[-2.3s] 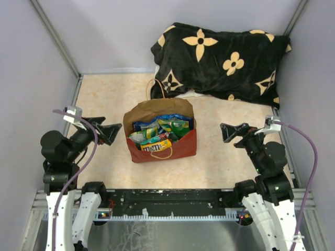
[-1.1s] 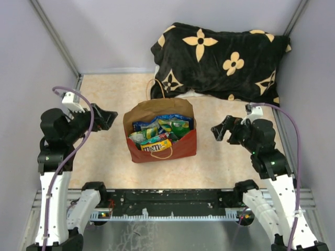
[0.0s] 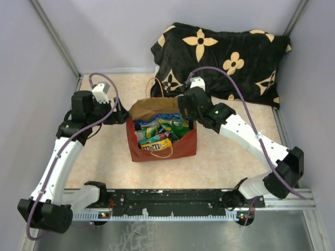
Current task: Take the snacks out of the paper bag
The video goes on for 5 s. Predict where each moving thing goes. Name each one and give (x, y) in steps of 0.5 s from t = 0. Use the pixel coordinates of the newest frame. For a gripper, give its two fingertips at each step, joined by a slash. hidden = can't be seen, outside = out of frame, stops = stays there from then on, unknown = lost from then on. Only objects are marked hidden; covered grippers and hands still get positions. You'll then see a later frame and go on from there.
red paper bag: (162, 131) (161, 131) (162, 131) (163, 130) (164, 128) (165, 127) (166, 126) (165, 116) (164, 102) (166, 108) (169, 120)
yellow M&M's packet: (156, 146) (156, 146) (157, 146) (157, 145) (158, 144) (158, 143) (158, 142) (158, 134) (159, 120) (161, 119) (163, 128)
orange snack packet: hidden hidden hidden hidden hidden hidden hidden hidden hidden (167, 120) (169, 128)
purple snack packet: hidden hidden hidden hidden hidden (170, 142) hidden hidden (168, 116) (171, 115) (173, 122)
robot's left gripper: (117, 114)/(131, 115) (118, 107)/(136, 109) (120, 118)/(133, 120) (128, 119)/(128, 119) (132, 109)/(132, 109) (132, 109)/(132, 109) (133, 111)/(133, 111) (134, 107)/(134, 107) (130, 85)/(130, 85) (132, 103)/(132, 103) (135, 121)/(149, 122)
robot's right gripper: (183, 113)/(201, 109) (187, 112)/(203, 109) (188, 110)/(201, 108) (187, 107)/(207, 104) (190, 100)/(212, 98) (195, 115)/(213, 113) (203, 118)/(204, 118) (202, 113)/(203, 113) (195, 88)/(195, 88) (199, 109)/(199, 109) (193, 129)/(212, 127)

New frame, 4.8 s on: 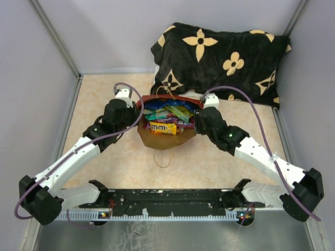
red paper bag: (169, 121) (169, 119) (170, 109) (171, 96) (172, 94) (172, 94) (172, 94) (172, 94) (170, 102) (170, 115) (171, 122)
yellow M&M's packet: (163, 128) (163, 127) (164, 118) (164, 109) (164, 107) (164, 107) (164, 107) (164, 107) (164, 118) (164, 125) (165, 131)
purple snack packet: (172, 123) (173, 121) hidden hidden hidden hidden hidden hidden (171, 114) (174, 119) (174, 125)
robot's left gripper: (138, 114)/(141, 114) (136, 124)/(153, 127) (127, 118)/(144, 122) (130, 114)/(149, 116) (122, 90)/(142, 93) (129, 55)/(147, 59) (154, 52)/(166, 58) (167, 55)/(167, 55) (166, 71)/(166, 71) (170, 104)/(170, 104) (174, 114)/(174, 114)
robot's right gripper: (196, 123)/(205, 122) (193, 133)/(212, 130) (197, 130)/(216, 127) (190, 122)/(210, 119) (189, 138)/(207, 134) (187, 145)/(203, 140) (185, 148)/(201, 142) (186, 150)/(202, 145) (186, 145)/(202, 141) (190, 150)/(206, 146) (194, 147)/(210, 144)

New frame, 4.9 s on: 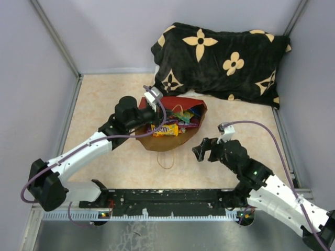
red paper bag: (171, 122) (170, 124) (170, 131) stops
black floral pillow: (220, 64) (220, 64) (220, 64) (192, 67) (160, 71) (148, 75) (139, 78) (128, 79) (115, 82) (112, 83) (112, 83)
yellow M&M's packet: (164, 130) (166, 133) (166, 138) hidden hidden hidden hidden hidden (166, 140) stops
purple snack packet: (174, 124) (175, 127) hidden hidden hidden hidden hidden hidden hidden (165, 133) (164, 132)
robot's left gripper: (174, 113)/(174, 113) (168, 123)/(168, 123) (164, 132)/(164, 132) (166, 139)/(166, 139) (166, 142)/(166, 142) (166, 142)/(166, 142) (166, 143)/(166, 143) (165, 143)/(165, 143) (165, 131)/(165, 131) (166, 120)/(166, 120) (162, 111)/(162, 111)
robot's right gripper: (193, 148)/(209, 145) (197, 112)/(217, 108) (217, 55)/(233, 60) (217, 63)/(217, 63) (156, 61)/(156, 61) (141, 76)/(155, 69) (195, 69)/(209, 74) (153, 75)/(166, 76) (187, 68)/(203, 71) (195, 140)/(209, 139) (195, 149)/(209, 146)

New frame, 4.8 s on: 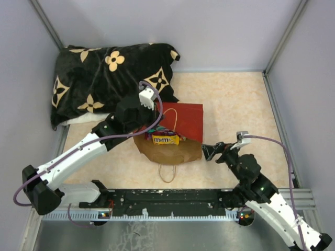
red paper bag: (169, 131) (167, 129) (167, 129) (167, 125) (171, 124) (172, 124) (173, 123) (172, 123) (172, 123) (173, 122) (174, 120)
yellow M&M's packet: (166, 140) (163, 137) (162, 136) (165, 134) (170, 133) (171, 134) (172, 134) (169, 134) (168, 133) (170, 133) (173, 132)
purple snack packet: (165, 133) (163, 130) (163, 130) (166, 128) (169, 127) (169, 128) (168, 130) (166, 129) (165, 128) (166, 128) (169, 126)
robot's left gripper: (164, 116)/(164, 116) (156, 101)/(156, 101) (153, 99)/(153, 99) (153, 99)/(153, 99) (164, 106)/(164, 106) (167, 110)/(167, 110) (167, 111)/(167, 111) (167, 112)/(167, 112) (167, 113)/(167, 113) (169, 112)/(169, 112) (174, 102)/(174, 102)
robot's right gripper: (202, 144)/(216, 143) (166, 157)/(181, 144) (147, 166)/(161, 152) (164, 140)/(181, 136) (179, 137)/(195, 135) (171, 144)/(185, 144) (168, 140)/(178, 142) (159, 144)/(169, 147) (165, 146)/(174, 150) (185, 132)/(197, 137) (192, 120)/(205, 123)

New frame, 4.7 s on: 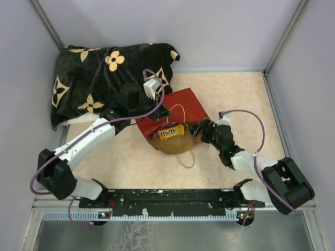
yellow M&M's packet: (171, 132) (174, 131) (177, 130) (179, 130) (180, 131) (181, 133) (189, 139) (223, 144) (229, 144) (235, 143) (229, 138)
purple snack packet: (166, 127) (170, 125) (173, 122) stops
robot's left gripper: (171, 113)/(171, 113) (176, 99)/(176, 99) (177, 101)/(177, 101) (177, 102)/(177, 102) (176, 102)/(176, 102) (174, 103)/(174, 103) stops
robot's right gripper: (190, 127)/(202, 131) (197, 118)/(209, 122) (192, 130)/(200, 137) (184, 132)/(192, 140) (176, 128)/(183, 136) (176, 130)/(178, 132) (184, 135)/(185, 136) (218, 140)/(219, 141) (231, 146)/(232, 147) (237, 135)/(242, 144) (248, 127)/(255, 143)

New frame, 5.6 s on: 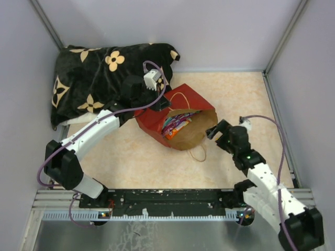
orange snack packet: (174, 125) (174, 125) (174, 125) (174, 126) (176, 129) (184, 137) (203, 133) (225, 125) (241, 107) (249, 85) (243, 80)
robot's left gripper: (171, 104)/(171, 104) (171, 104)/(171, 104) (171, 104)/(171, 104) (172, 105)/(172, 105) (173, 106)/(173, 106) (173, 106)/(173, 106) (173, 106)/(173, 106) (174, 107)/(174, 107) (174, 108)/(174, 108) (176, 109)/(176, 109) (179, 112)/(179, 112)
robot's right gripper: (208, 130)/(221, 140) (185, 137)/(196, 143) (180, 127)/(187, 135) (178, 129)/(183, 134) (175, 127)/(176, 127) (187, 140)/(187, 140) (209, 137)/(209, 137) (229, 133)/(229, 134) (248, 102)/(248, 102) (254, 83)/(254, 84) (246, 85)/(246, 85)

